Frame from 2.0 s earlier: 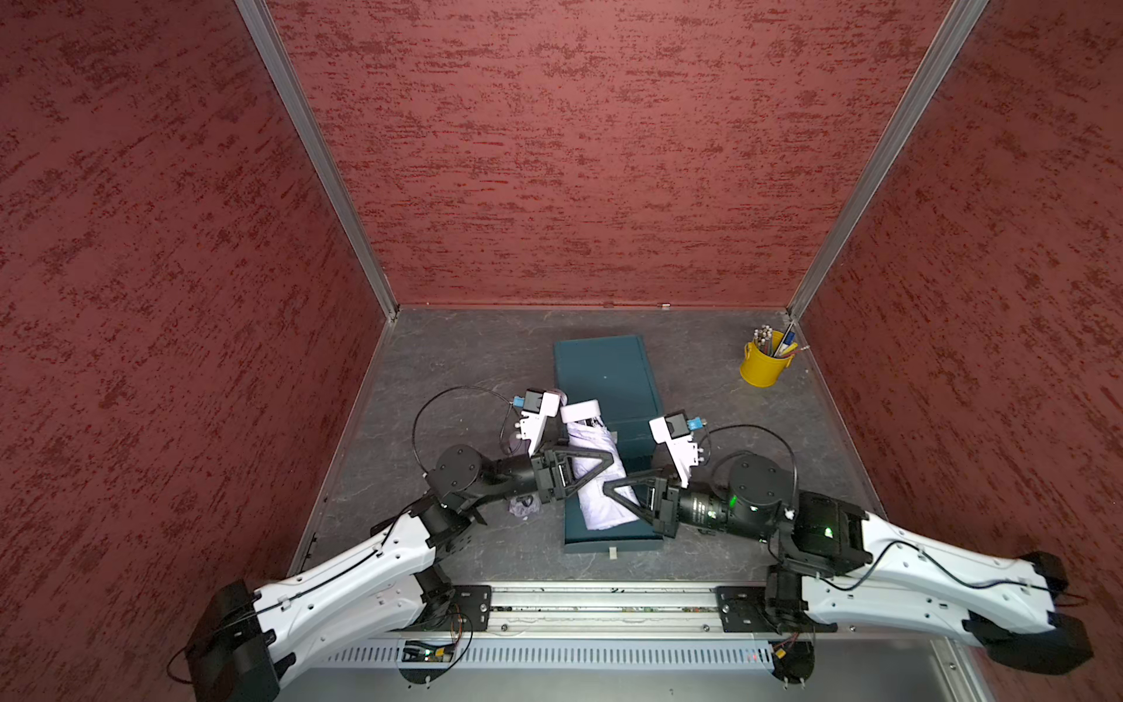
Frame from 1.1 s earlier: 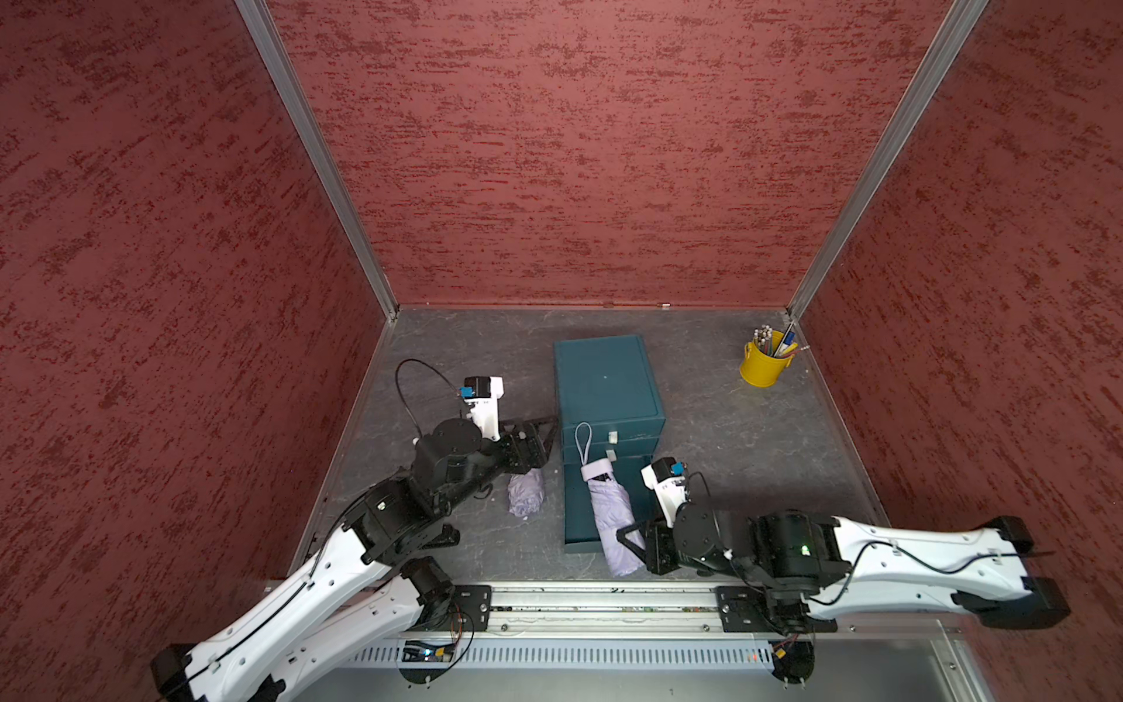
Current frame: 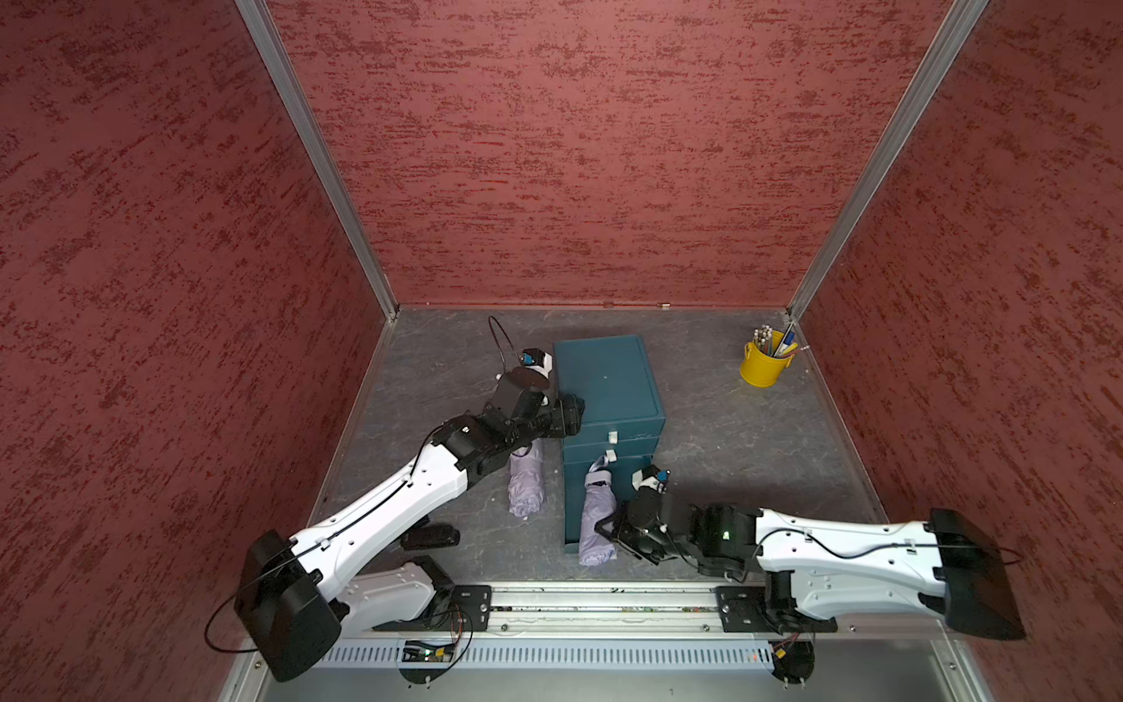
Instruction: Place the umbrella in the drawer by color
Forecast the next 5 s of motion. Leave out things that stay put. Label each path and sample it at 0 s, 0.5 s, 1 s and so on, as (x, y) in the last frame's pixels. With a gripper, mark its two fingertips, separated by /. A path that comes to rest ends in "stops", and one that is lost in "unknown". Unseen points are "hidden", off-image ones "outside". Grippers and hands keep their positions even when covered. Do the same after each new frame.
robot's left gripper: (549, 404)/(582, 404) (549, 403)/(581, 404) (550, 405)/(579, 407) (548, 407)/(579, 408) (528, 409)/(561, 406) (481, 447)/(512, 433) (490, 455)/(520, 439) (494, 458)/(523, 442) (494, 459)/(523, 443) (507, 464)/(529, 453) (521, 460)/(528, 458)
robot's right gripper: (598, 527)/(603, 530) (588, 516)/(593, 519) (587, 508)/(592, 512) (584, 497)/(608, 510) (604, 534)/(625, 533) (648, 536)/(678, 534) (650, 525)/(669, 522) (658, 531)/(672, 528) (667, 528)/(686, 526) (627, 523)/(638, 519) (580, 531)/(589, 526)

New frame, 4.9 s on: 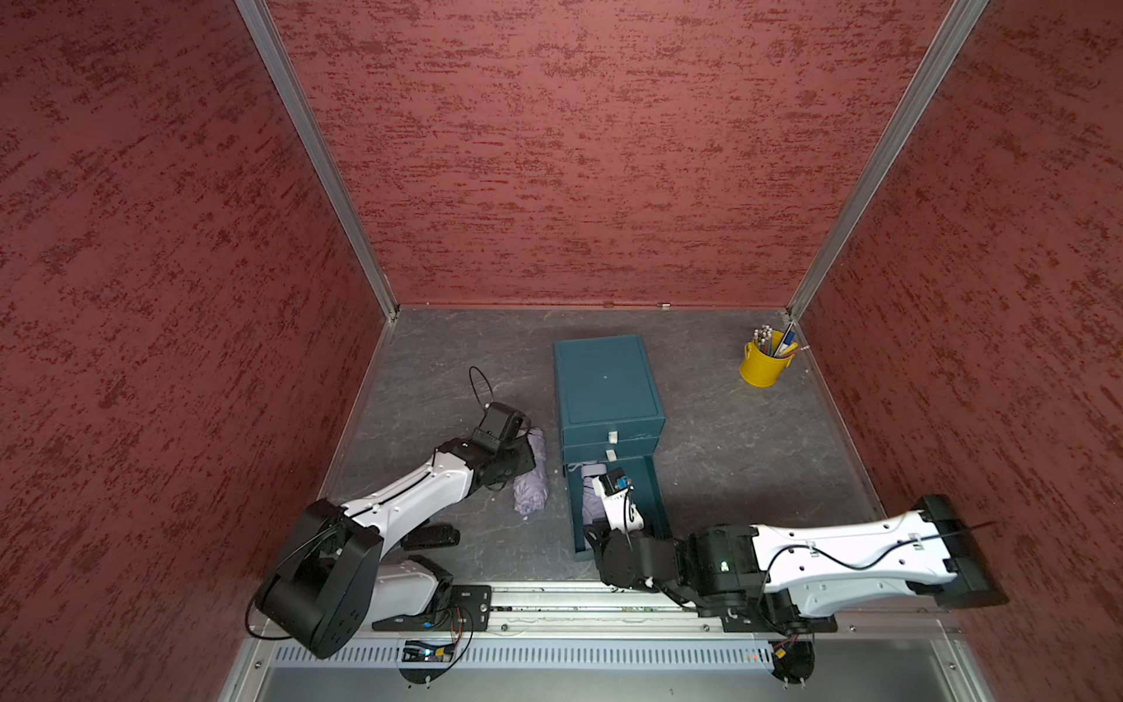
ruffled lilac folded umbrella: (530, 474) (522, 442) (522, 415) (562, 426) (572, 431) (583, 443) (602, 469) (639, 525) (629, 518) (628, 510) (628, 503)
robot's left gripper: (520, 461)/(530, 457) (512, 447)/(514, 446) (510, 411)/(512, 410) (555, 423)/(556, 423) (563, 427)/(564, 427) (562, 429)/(562, 429) (545, 427)/(563, 425) (545, 426)/(576, 424) (554, 412)/(585, 411) stops
robot's right gripper: (583, 531)/(592, 525) (564, 533)/(583, 521) (569, 488)/(595, 473) (564, 486)/(586, 471) (579, 475)/(599, 466) (587, 472)/(587, 472) (621, 503)/(623, 502) (652, 551)/(654, 551) (641, 539)/(643, 539) (637, 527)/(639, 528) (633, 511)/(635, 512)

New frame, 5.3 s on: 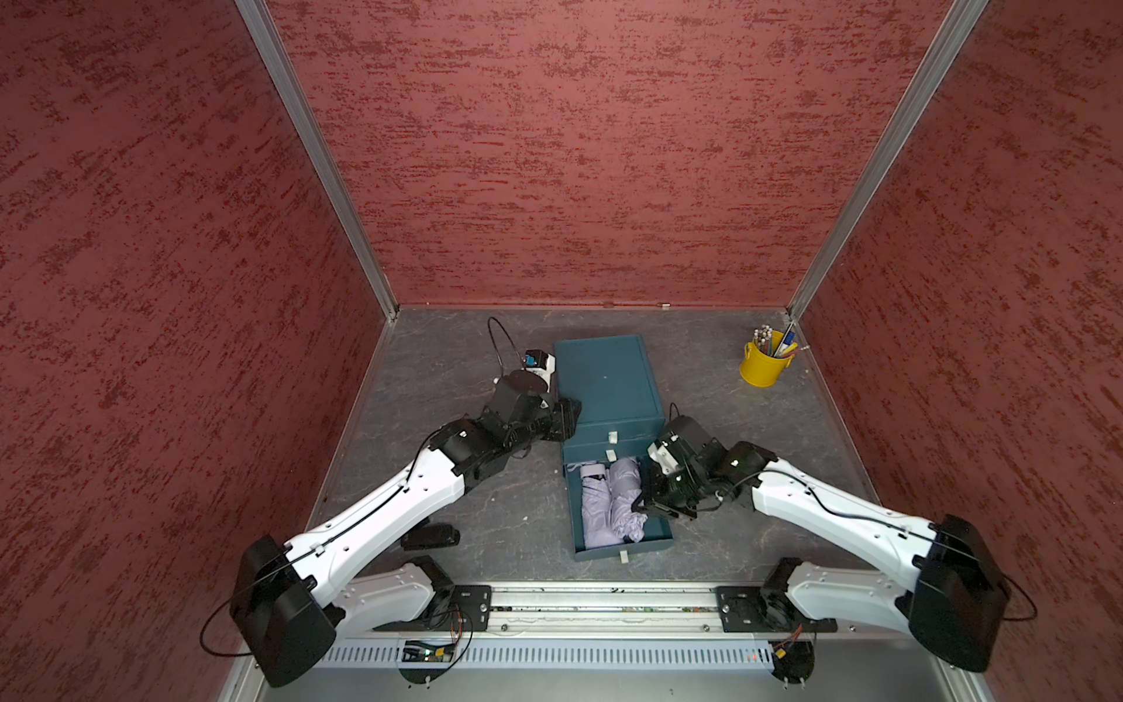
slim lilac folded umbrella: (598, 505) (595, 505) (592, 505) (590, 505) (588, 505) (586, 500) (584, 493) (583, 486) (581, 460) (581, 439) hidden
ruffled lilac folded umbrella: (626, 500) (625, 498) (625, 498) (630, 497) (636, 497) (636, 491) (635, 484) (633, 477) (629, 456) (628, 439) hidden
teal drawer: (618, 505) (618, 505) (617, 505) (617, 505) (616, 505) (615, 500) (614, 493) (612, 486) (608, 463) (607, 441) (608, 430)
robot's right gripper: (634, 508)/(636, 508) (633, 509)/(635, 509) (620, 511)/(622, 512) (637, 507)/(647, 508) (639, 510)/(660, 507) (622, 561)/(647, 549) (600, 559)/(627, 547) (595, 535)/(617, 527) (583, 512)/(603, 504) (582, 487)/(600, 481) (583, 463)/(602, 458)

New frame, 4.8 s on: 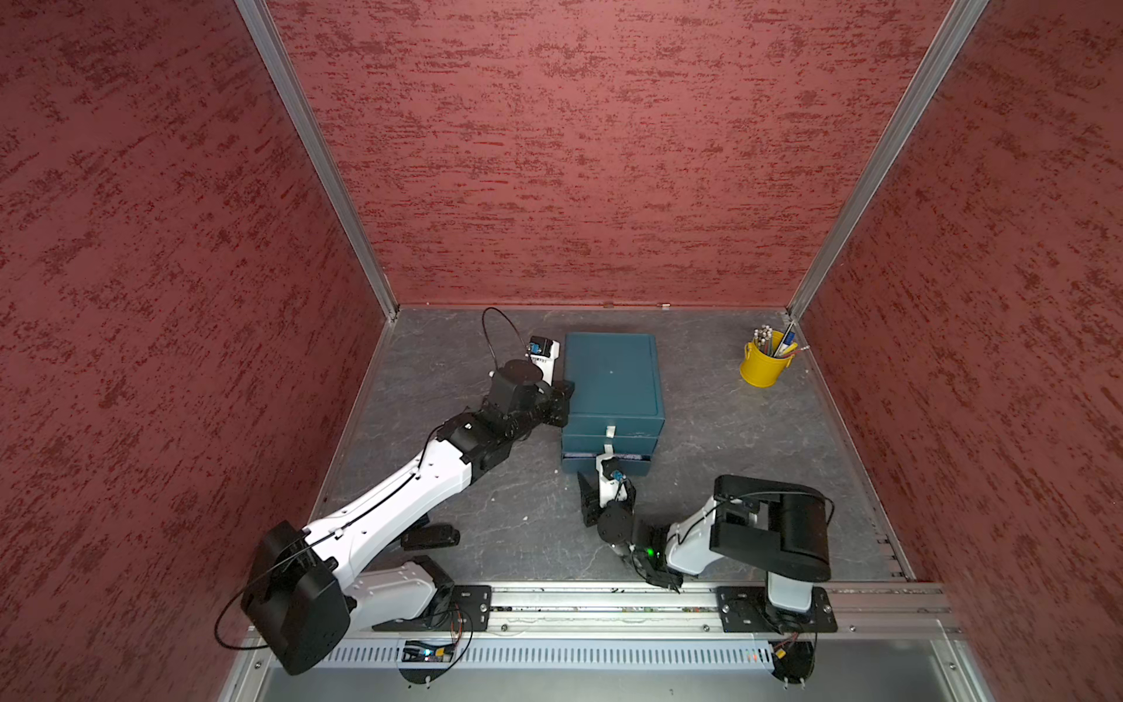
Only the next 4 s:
robot's left gripper: (565, 387)/(574, 389) (566, 387)/(572, 388) (551, 391)/(572, 393) (453, 348)/(503, 343) (398, 406)/(440, 385) (414, 403)/(455, 389) (430, 394)/(471, 388) stops
robot's right gripper: (582, 471)/(602, 465) (579, 465)/(600, 459) (611, 474)/(640, 463) (684, 389)/(738, 389) (733, 383)/(783, 395) (759, 420)/(803, 439) (725, 391)/(767, 397) stops

